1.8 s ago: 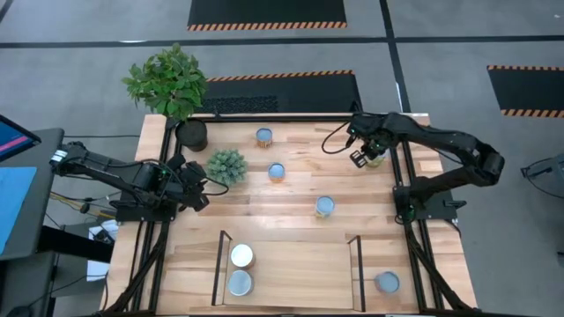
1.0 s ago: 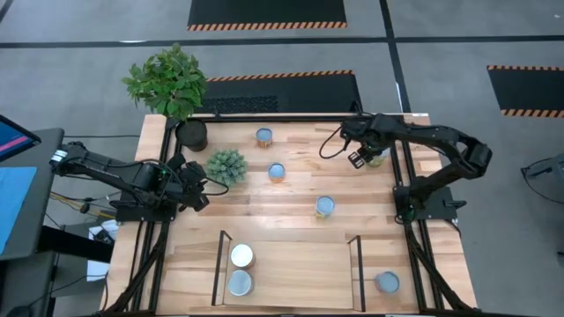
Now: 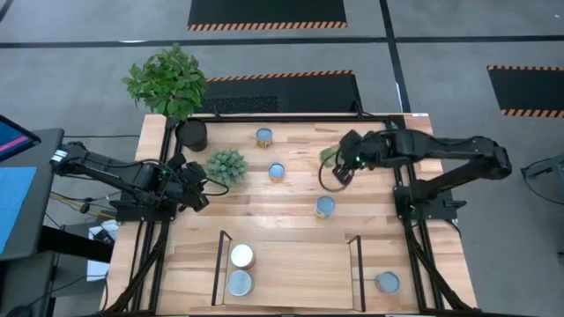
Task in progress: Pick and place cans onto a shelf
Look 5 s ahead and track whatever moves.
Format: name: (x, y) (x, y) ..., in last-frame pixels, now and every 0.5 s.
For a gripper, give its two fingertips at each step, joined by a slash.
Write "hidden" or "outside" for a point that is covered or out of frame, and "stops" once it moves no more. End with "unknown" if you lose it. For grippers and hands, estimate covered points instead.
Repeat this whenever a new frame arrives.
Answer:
green can: (334, 157) (297, 202) (283, 231) (278, 251) (276, 255) (275, 254) (274, 254) (274, 254) (274, 255) (272, 257) (270, 259)
robot's right gripper: (339, 158)/(339, 158) (302, 207)/(302, 207) (288, 236)/(288, 236) (282, 262)/(282, 262) (280, 264)/(280, 264) (280, 268)/(281, 263) (279, 263)/(279, 258) (292, 236)/(293, 234) (287, 239)/(287, 237) (283, 244)/(283, 242) (280, 248)/(280, 246)

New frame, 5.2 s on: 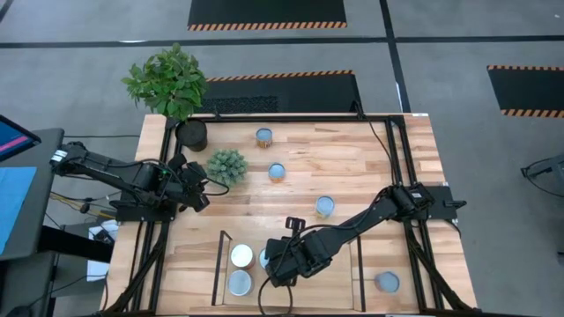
robot's left gripper: (206, 177)/(208, 181) (206, 177)/(208, 181) (206, 177)/(208, 181) (206, 177)/(208, 181) (206, 177)/(208, 181) (206, 177)/(208, 181) (206, 177)/(208, 181) (206, 176)/(208, 180) (206, 176)/(208, 180) (208, 171)/(211, 175) (233, 122)/(236, 126)
robot's right gripper: (280, 249)/(280, 247) (280, 249)/(280, 247) (280, 250)/(281, 248) (287, 245)/(287, 243) (292, 188)/(292, 186) (292, 130)/(292, 128) (276, 122)/(276, 120) (256, 145)/(256, 144) (259, 141)/(259, 139) (261, 132)/(262, 131) (311, 144)/(311, 142)

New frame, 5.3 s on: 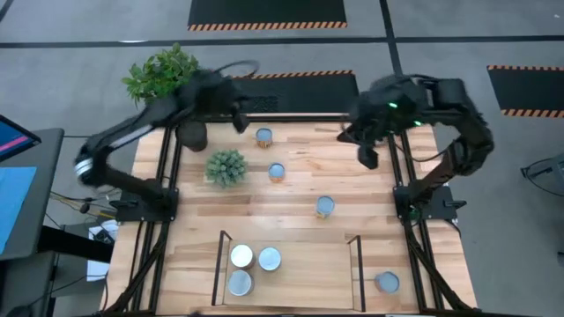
small brown can: (264, 137) (264, 137) (264, 137) (264, 137) (264, 137) (264, 137) (264, 137) (265, 138) (265, 139) (267, 144) (276, 167)
small orange can: (277, 173) (277, 173) (277, 173) (277, 173) (277, 173) (277, 173) (277, 173) (277, 173) (277, 173) (277, 173) (274, 188)
robot's left gripper: (249, 100)/(250, 101) (243, 108)/(243, 108) (256, 116)/(256, 116) (254, 114)/(254, 114) (263, 112)/(263, 112) (284, 108)/(284, 108) (267, 122)/(267, 122) (262, 130)/(262, 130) (264, 138)/(264, 138) (270, 146)/(270, 146) (282, 170)/(282, 170)
robot's right gripper: (337, 141)/(337, 139) (349, 162)/(349, 159) (351, 166)/(352, 163) (366, 164)/(366, 161) (366, 147)/(368, 146) (366, 140)/(368, 138) (373, 131)/(375, 130) (373, 135)/(375, 134) stops

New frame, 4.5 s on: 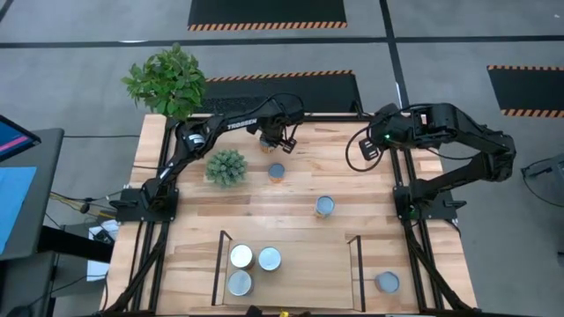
small brown can: (267, 144) (276, 167) (281, 179) (283, 183) (285, 188) (289, 195) (292, 203) stops
small orange can: (277, 173) (274, 188) (272, 196) (271, 197) stops
robot's left gripper: (270, 146)/(270, 146) (282, 170)/(282, 170) (291, 186)/(291, 186) (294, 158)/(294, 158) (279, 158)/(279, 158) (283, 186)/(283, 186) (278, 162)/(278, 162) (235, 156)/(235, 156) (229, 166)/(229, 166) (228, 161)/(230, 163) (227, 159)/(229, 161)
robot's right gripper: (372, 137)/(375, 136) (372, 137)/(374, 136) (372, 137)/(374, 136) (372, 138)/(374, 136) (369, 146)/(371, 144) (368, 150)/(370, 148) (368, 149)/(370, 147) (338, 172)/(339, 170) (329, 180)/(330, 178) (326, 196)/(328, 186) (325, 203)/(327, 192)

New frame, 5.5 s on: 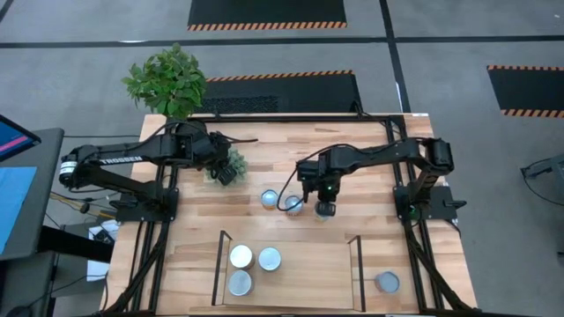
yellow can: (323, 210) (307, 225) (301, 237) (300, 245) (300, 248) hidden hidden hidden hidden hidden hidden
robot's right gripper: (324, 202)/(324, 201) (308, 206)/(308, 206) (310, 233)/(310, 233) (310, 237)/(310, 237) (315, 241)/(315, 241) (314, 242)/(315, 241) (305, 248)/(305, 248) (305, 250)/(305, 249) (305, 252)/(306, 252) stops

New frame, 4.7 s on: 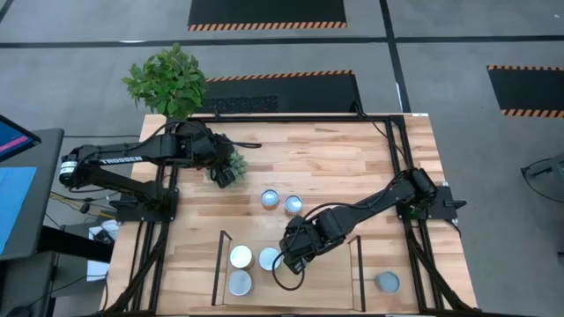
robot's right gripper: (304, 254)/(306, 251) (303, 252)/(308, 247) (310, 228)/(314, 223) (303, 218)/(306, 212) (292, 198)/(294, 192) (293, 206)/(297, 194) (294, 203)/(295, 200) (307, 205)/(307, 204) (333, 238)/(334, 238) (332, 244)/(332, 244) (330, 246)/(331, 244)

